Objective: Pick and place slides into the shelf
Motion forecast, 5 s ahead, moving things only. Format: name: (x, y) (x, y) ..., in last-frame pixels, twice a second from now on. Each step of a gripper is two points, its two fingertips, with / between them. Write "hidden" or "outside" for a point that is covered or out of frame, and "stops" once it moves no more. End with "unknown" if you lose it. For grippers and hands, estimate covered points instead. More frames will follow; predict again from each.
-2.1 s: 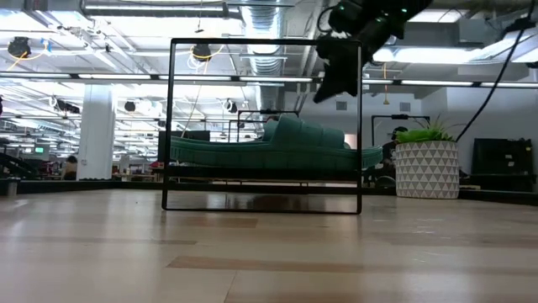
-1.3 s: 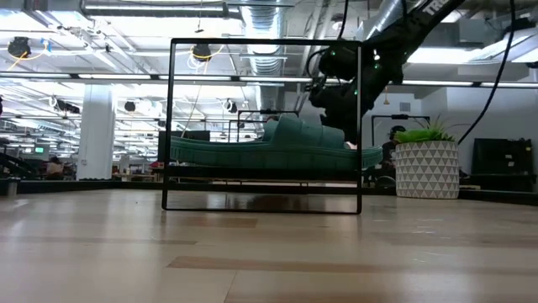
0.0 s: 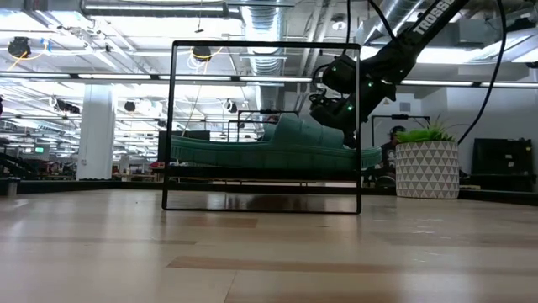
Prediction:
robot's right gripper: (309, 159)/(309, 159) (326, 127)/(326, 127) (326, 136)/(326, 136) (316, 139)/(316, 139) (317, 148)/(317, 148) (309, 142)/(309, 142) (318, 143)/(318, 143) (319, 143)/(319, 143) (309, 141)/(309, 141) (314, 139)/(314, 139) (315, 144)/(315, 144)

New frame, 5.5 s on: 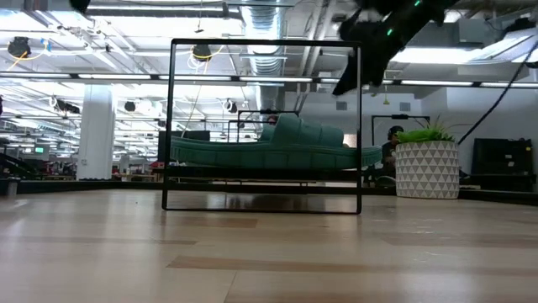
robot's left gripper: outside (146, 77)/(146, 77) (166, 129)/(167, 129) (191, 149)/(191, 149) (199, 162)/(199, 162) (204, 159)/(204, 159) (204, 160)/(204, 160) (202, 153)/(202, 153) (190, 66)/(191, 65) (150, 48)/(150, 46) (125, 39)/(124, 37)
robot's right gripper: (333, 99)/(333, 99) (348, 57)/(348, 57) (352, 61)/(352, 61) (367, 57)/(367, 57) (371, 53)/(371, 53) (371, 53)/(371, 53) (371, 52)/(371, 52) (372, 52)/(372, 52) (352, 51)/(352, 51) (367, 52)/(367, 52) (387, 80)/(387, 80)

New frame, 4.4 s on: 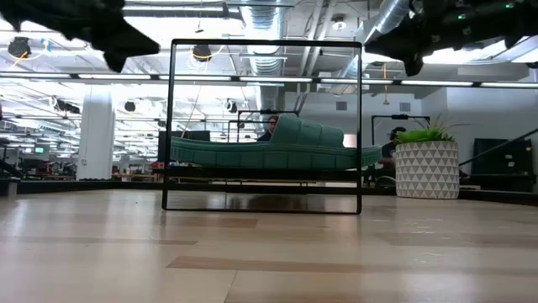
robot's left gripper: (161, 51)/(160, 49) (126, 33)/(125, 31) (135, 47)/(134, 45) (133, 78)/(132, 76) (139, 89)/(139, 87) stops
robot's right gripper: (363, 50)/(363, 50) (383, 74)/(383, 74) (403, 91)/(403, 91) (424, 117)/(424, 117) (427, 125)/(427, 125) stops

